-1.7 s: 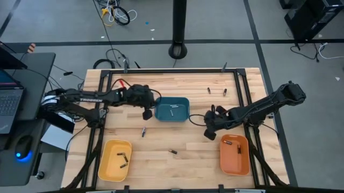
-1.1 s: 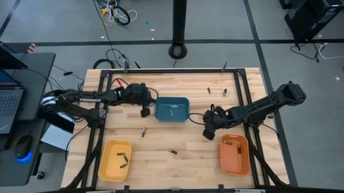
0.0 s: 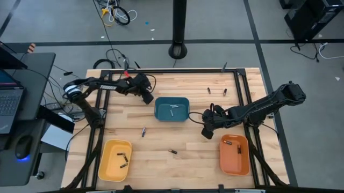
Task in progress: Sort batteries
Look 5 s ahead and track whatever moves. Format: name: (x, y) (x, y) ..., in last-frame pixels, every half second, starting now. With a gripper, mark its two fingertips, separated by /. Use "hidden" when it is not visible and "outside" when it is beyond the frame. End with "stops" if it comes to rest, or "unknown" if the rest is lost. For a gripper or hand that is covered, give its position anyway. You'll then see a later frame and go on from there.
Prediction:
robot's left gripper: (147, 90)/(150, 94) (148, 92)/(149, 94) (147, 92)/(147, 92) (143, 84)/(143, 84) (139, 83)/(142, 86) (137, 82)/(141, 85) (138, 81)/(140, 83) (131, 73)/(132, 73) (130, 75)/(131, 75) (139, 78)/(139, 78) (136, 75)/(136, 75)

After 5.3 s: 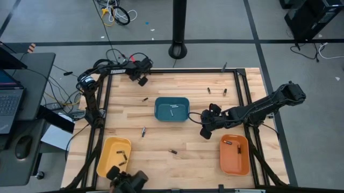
robot's left gripper: (132, 73)/(132, 74) (133, 73)/(133, 73) (135, 76)/(135, 76) (132, 74)/(133, 74) (131, 73)/(132, 73) (133, 75)/(134, 75) (139, 79)/(139, 79) (140, 86)/(140, 86) (135, 85)/(136, 86) (134, 87)/(134, 91) (133, 89)/(133, 92)

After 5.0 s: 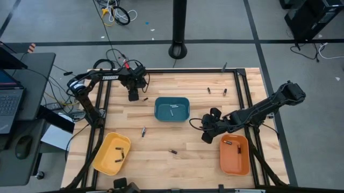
robot's left gripper: (133, 89)/(133, 92) (134, 93)/(134, 93) (138, 92)/(138, 92) (135, 82)/(135, 82) (129, 80)/(131, 84) (128, 81)/(131, 85) (129, 83)/(132, 87) (131, 87)/(133, 90) (133, 90)/(134, 92) stops

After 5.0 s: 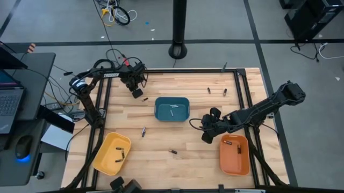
robot's left gripper: (135, 90)/(135, 90) (138, 84)/(138, 84) (153, 90)/(153, 90) (165, 96)/(165, 96) (166, 97)/(166, 97) (166, 97)/(166, 98) (167, 98)/(167, 98) (172, 104)/(172, 104) stops
robot's right gripper: (200, 127)/(201, 123) (200, 127)/(201, 123) (200, 127)/(201, 122) (199, 119)/(201, 115) (202, 111)/(203, 107) (210, 113)/(210, 109) (208, 111)/(210, 107) (207, 125)/(209, 121) (212, 128)/(215, 124) (215, 129)/(217, 126) (214, 128)/(214, 127)

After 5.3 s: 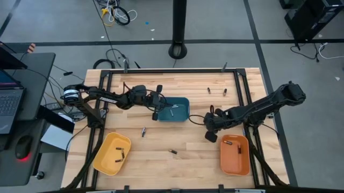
robot's left gripper: (173, 105)/(173, 105) (167, 100)/(167, 100) (164, 100)/(164, 101) (164, 101)/(164, 101) (164, 101)/(164, 102) (164, 105)/(164, 105) (162, 116)/(162, 117) (149, 133)/(149, 133) (154, 141)/(154, 142) (157, 158)/(157, 158) (157, 161)/(156, 161)
robot's right gripper: (207, 128)/(208, 127) (189, 112)/(189, 111) (181, 109)/(181, 108) (180, 109)/(180, 106) (197, 113)/(197, 111) (196, 132)/(196, 132) (190, 136)/(190, 135) (184, 139)/(184, 139) (174, 153)/(174, 150) (173, 157)/(175, 150) (175, 153)/(175, 151)

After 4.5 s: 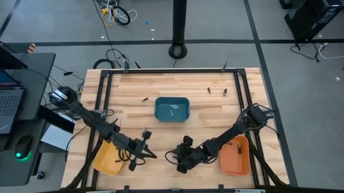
robot's left gripper: (157, 158)/(157, 158) (157, 161)/(156, 161) (156, 162)/(156, 162) (157, 161)/(157, 162) (157, 159)/(157, 160) (158, 157)/(158, 158) (157, 154)/(157, 154) (148, 138)/(148, 138) (146, 135)/(148, 139) (142, 132)/(146, 136) (142, 133)/(146, 138)
robot's right gripper: (173, 157)/(175, 150) (175, 153)/(175, 151) (181, 152)/(181, 150) (217, 157)/(217, 154) (231, 155)/(232, 153) (228, 159)/(231, 155) (230, 156)/(234, 150) (213, 152)/(213, 151) (203, 153)/(203, 152) stops

